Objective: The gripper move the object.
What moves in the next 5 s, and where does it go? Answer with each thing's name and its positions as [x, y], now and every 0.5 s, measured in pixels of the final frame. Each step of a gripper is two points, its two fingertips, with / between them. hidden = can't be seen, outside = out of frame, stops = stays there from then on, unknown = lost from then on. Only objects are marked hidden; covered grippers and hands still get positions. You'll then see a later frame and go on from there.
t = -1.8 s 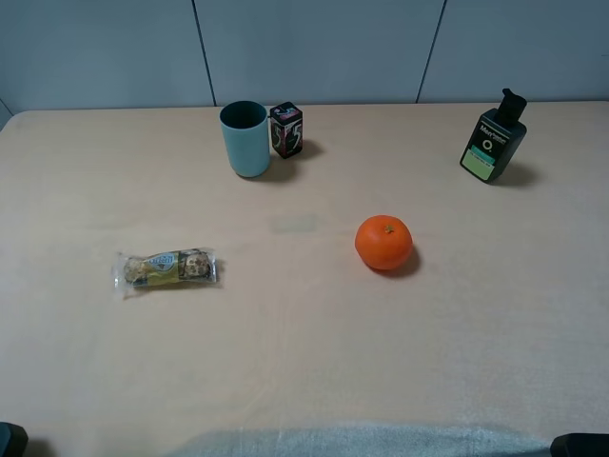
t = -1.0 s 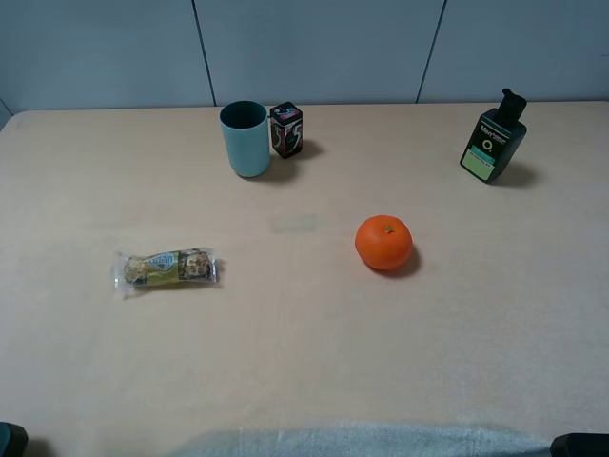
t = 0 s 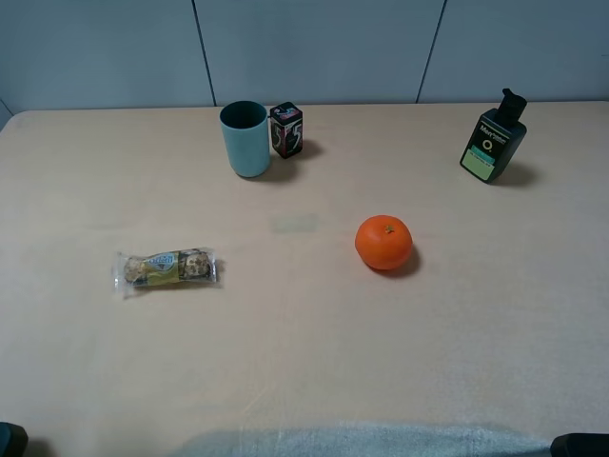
black robot gripper: outside outside outside [56, 220]/[50, 168] [93, 262]/[93, 218] [128, 279]/[131, 240] [158, 292]/[163, 256] [164, 291]/[169, 256] [169, 289]/[173, 256] [170, 286]/[174, 258] [169, 285]/[172, 263]

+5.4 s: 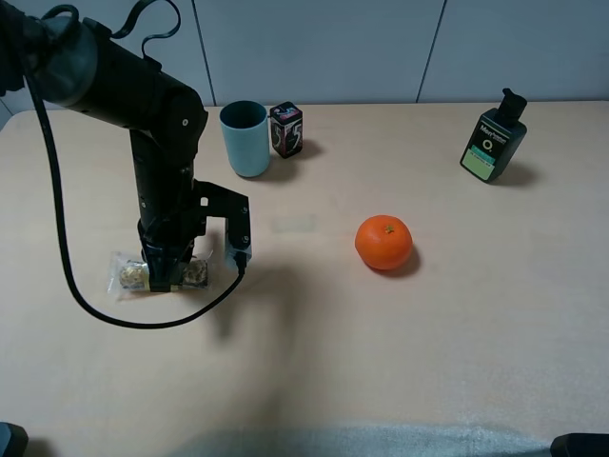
clear-wrapped chocolate pack with gold label: [161, 274] [169, 253] [177, 232] [169, 214] [168, 209] [174, 203] [166, 190] [149, 170] [167, 157] [181, 155] [185, 162]
black robot gripper: [168, 285]/[170, 265] [175, 263]/[176, 244] [182, 242]/[181, 223] [177, 224]/[173, 205] [182, 212]/[171, 197] [186, 201]/[169, 190] [175, 187]/[156, 180] [158, 167]/[139, 161] [176, 152]/[158, 147] [190, 152]/[173, 147] [195, 160]/[177, 155]

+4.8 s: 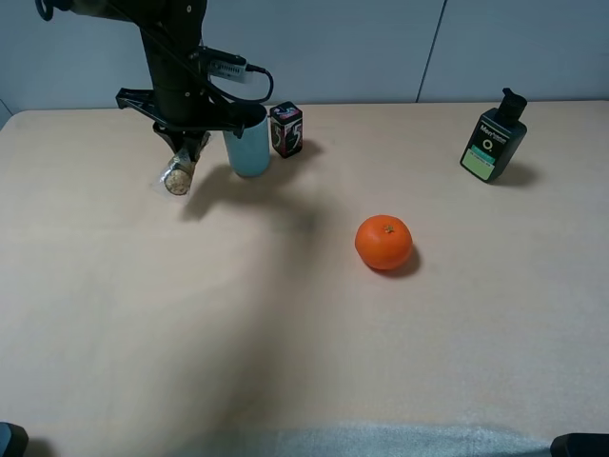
black robot gripper: [196, 161]/[178, 156] [193, 159]/[176, 154] [194, 163]/[177, 158] [197, 162]/[177, 157] [205, 165]/[165, 158] [204, 161]/[157, 152] [190, 150]/[137, 138] [152, 127]/[88, 112] outside outside outside

